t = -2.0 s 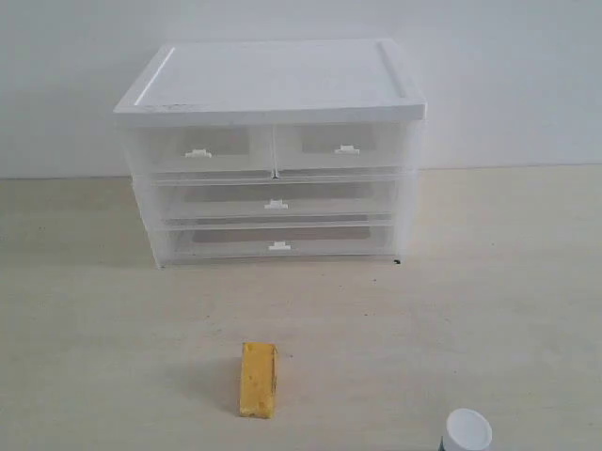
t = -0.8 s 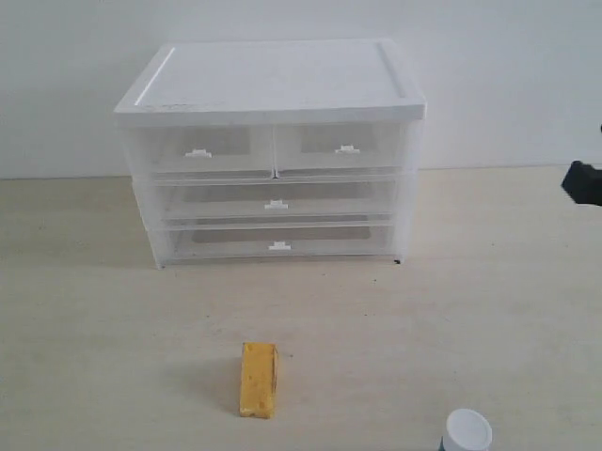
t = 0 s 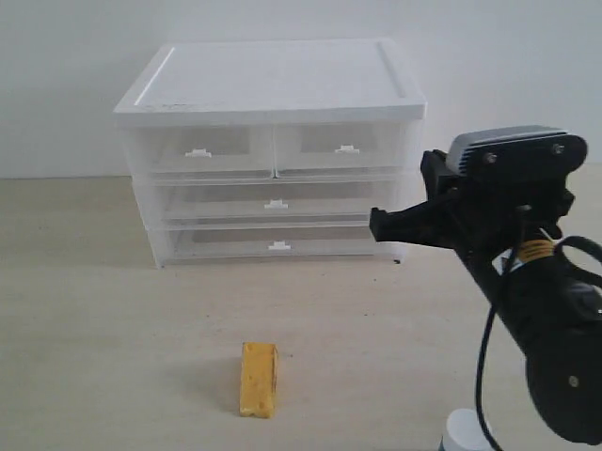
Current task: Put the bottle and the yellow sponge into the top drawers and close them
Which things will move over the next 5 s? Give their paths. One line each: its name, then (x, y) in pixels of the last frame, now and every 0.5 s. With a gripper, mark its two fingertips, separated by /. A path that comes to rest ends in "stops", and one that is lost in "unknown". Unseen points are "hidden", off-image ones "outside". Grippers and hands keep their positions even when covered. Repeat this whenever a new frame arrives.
small clear plastic drawer: (340, 145) (340, 145) (340, 145) (340, 145) (340, 145) (340, 145) (341, 145) (343, 147) (345, 148) (353, 169) (357, 180)
robot's right gripper: (427, 162)/(428, 162) (377, 184)/(377, 184) (332, 165)/(396, 163) (317, 178)/(379, 174) (337, 146)/(399, 147) (322, 156)/(382, 149) (325, 151)/(385, 150) (343, 152)/(368, 150) (343, 158)/(368, 156) (345, 191)/(373, 190) (333, 205)/(395, 204)

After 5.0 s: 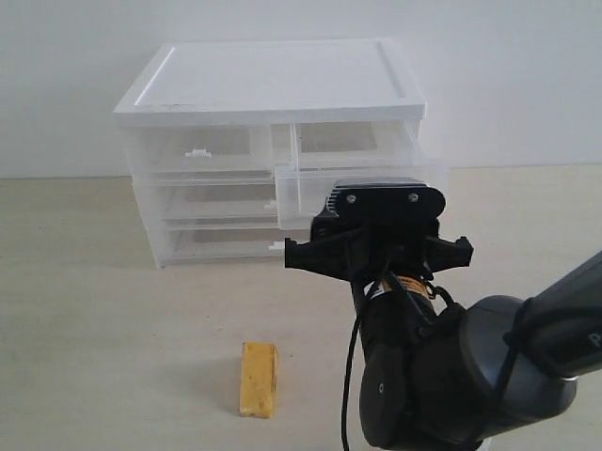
robot's right gripper: (333, 205)/(395, 204) (306, 282)/(385, 266) (300, 289)/(301, 288) outside (503, 410)/(503, 410) (500, 381)/(529, 338) (448, 448)/(488, 383) outside/(484, 422) outside/(475, 416) outside/(477, 420) outside/(474, 425)

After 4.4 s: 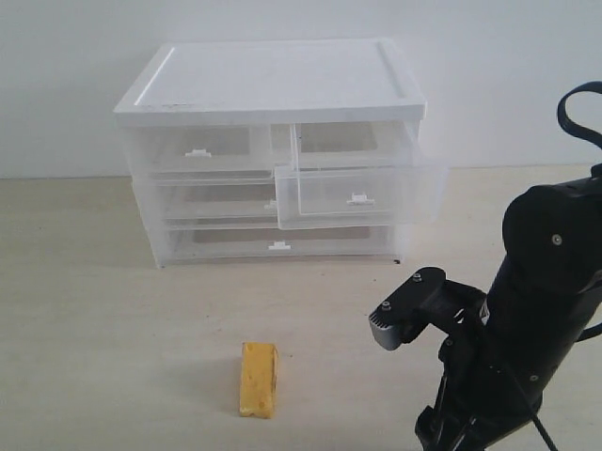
white bottle with teal label: hidden hidden hidden hidden (427, 380) (374, 302) (380, 136) (374, 103) (359, 122) (344, 146) (329, 170)
robot's right gripper: outside/(477, 420) outside/(474, 425) outside/(471, 436) outside/(478, 441) (447, 434)/(453, 389) (372, 328)/(375, 281) (379, 111)/(400, 93) (366, 94)/(383, 104) (348, 118)/(368, 127) (341, 126)/(362, 134) (342, 113)/(385, 126)

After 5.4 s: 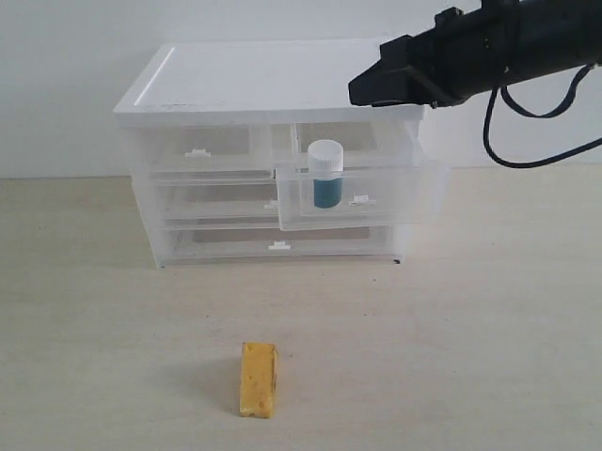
white bottle with teal label: (326, 175) (326, 175) (326, 178) (344, 173) (333, 175) (326, 176) (326, 176) (331, 174) (345, 181) (355, 187) (355, 187)
robot's right gripper: (349, 91)/(368, 93) (318, 142)/(318, 142) (320, 145)/(320, 145) (376, 130)/(376, 130) (361, 129)/(361, 129) (332, 128)/(332, 128) (330, 133)/(330, 133) (343, 137)/(343, 137) (388, 148)/(388, 148) (401, 121)/(401, 121) (503, 160)/(503, 159)

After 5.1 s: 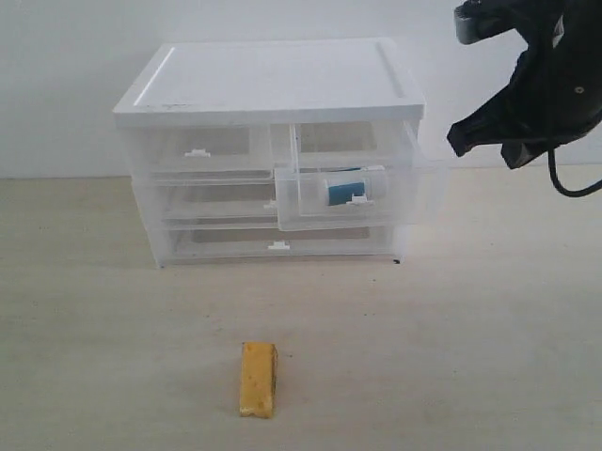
white bottle with teal label: (355, 187) (355, 187) (355, 187) (357, 182) (346, 167) (343, 150) (342, 143) stops
small clear plastic drawer: (357, 181) (357, 181) (357, 181) (357, 178) (350, 163) (343, 150) (340, 145) stops
robot's right gripper: (511, 159)/(511, 159) (417, 213)/(417, 213) (362, 224)/(363, 224) (377, 192)/(377, 191) (370, 174)/(370, 174) (340, 137)/(340, 137) (369, 145)/(369, 145) (491, 199)/(491, 198) outside outside outside

